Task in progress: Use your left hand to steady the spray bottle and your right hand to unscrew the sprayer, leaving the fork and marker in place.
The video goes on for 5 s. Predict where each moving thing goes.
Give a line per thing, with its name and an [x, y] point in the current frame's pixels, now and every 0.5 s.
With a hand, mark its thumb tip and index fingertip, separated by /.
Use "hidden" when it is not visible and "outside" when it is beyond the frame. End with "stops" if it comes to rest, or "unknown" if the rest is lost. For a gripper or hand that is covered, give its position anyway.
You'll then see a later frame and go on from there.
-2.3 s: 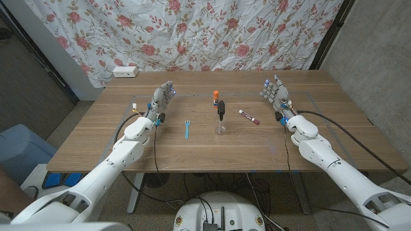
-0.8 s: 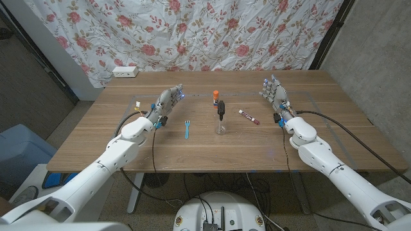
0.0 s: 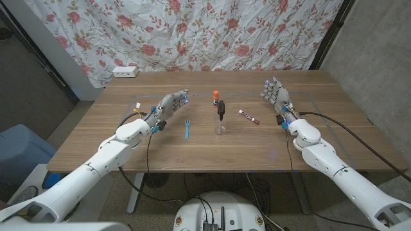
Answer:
left robot hand: [186, 94]/[188, 90] [189, 97]/[192, 92] [193, 100]/[195, 94] [196, 104]/[198, 96] [202, 112]/[202, 100] [206, 118]/[206, 103] [209, 121]/[208, 106] [213, 123]/[210, 107] [217, 124]/[214, 107] [220, 124]/[218, 108] [223, 124]/[221, 111]

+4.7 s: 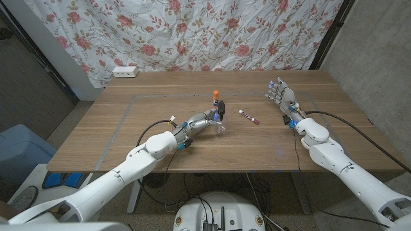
clear spray bottle with black sprayer: [220, 117] [221, 117] [221, 117] [222, 116] [221, 115] [219, 113] [218, 111] [218, 110] stops
left robot hand: [222, 124]/[220, 109] [224, 124]/[222, 112] [225, 125]/[225, 114] [225, 125]/[227, 117] [225, 124]/[227, 118] [223, 121]/[224, 116] [222, 119]/[222, 113] [222, 119]/[222, 113] stops
right robot hand: [271, 83]/[279, 78] [273, 82]/[281, 78] [274, 83]/[282, 78] [275, 83]/[282, 79] [275, 83]/[283, 79] [275, 82]/[283, 78] [275, 79]/[283, 75] [273, 76]/[279, 72] [271, 78]/[270, 70] [269, 84]/[266, 70] [261, 83]/[263, 71]

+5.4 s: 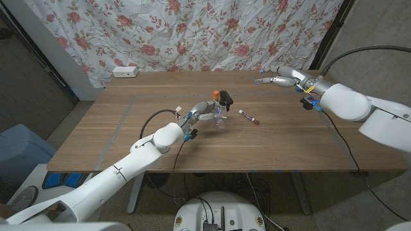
right robot hand: [254, 82]/[260, 71] [248, 87]/[252, 74] [243, 91]/[247, 79] [238, 94]/[242, 81] [233, 97]/[238, 85] [230, 99]/[236, 87] [229, 100]/[234, 89] [229, 102]/[234, 91] [229, 103]/[234, 93] stops

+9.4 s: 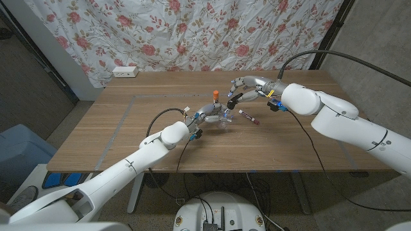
right robot hand: [236, 101]/[229, 95] [238, 98]/[229, 90] [236, 95]/[234, 86] [236, 93]/[237, 89] [236, 91]/[241, 92] [236, 89]/[244, 95] [232, 88]/[242, 96] [229, 87]/[239, 95] [227, 90]/[237, 93] [226, 93]/[236, 92] [225, 96]/[235, 91]

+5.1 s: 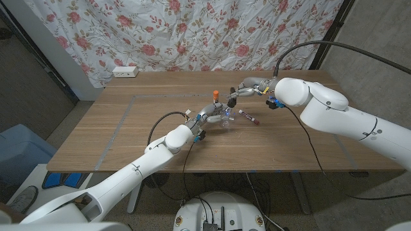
right robot hand: [226, 97]/[235, 91] [228, 101]/[235, 92] [232, 103]/[235, 93] [235, 104]/[235, 94] [236, 103]/[234, 94] [237, 102]/[232, 96] [238, 101]/[232, 96] [240, 99]/[232, 95] [241, 97]/[233, 91] [240, 94]/[235, 88] [238, 91]/[238, 90]

